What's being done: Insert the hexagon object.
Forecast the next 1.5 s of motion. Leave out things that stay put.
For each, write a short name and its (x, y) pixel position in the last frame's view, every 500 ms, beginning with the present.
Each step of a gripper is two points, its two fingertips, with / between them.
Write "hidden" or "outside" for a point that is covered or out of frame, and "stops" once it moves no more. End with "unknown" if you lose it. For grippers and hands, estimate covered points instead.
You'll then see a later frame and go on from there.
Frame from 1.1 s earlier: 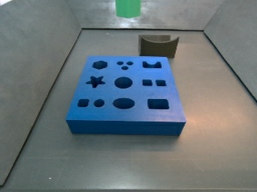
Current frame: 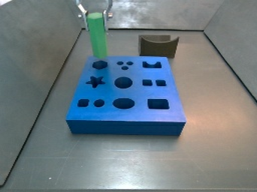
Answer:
green hexagonal peg: (98, 35) (97, 40) (97, 50) (97, 56)
robot gripper: (88, 30)/(106, 30) (86, 35)/(105, 35) (87, 46)/(105, 46) (88, 52)/(105, 52)

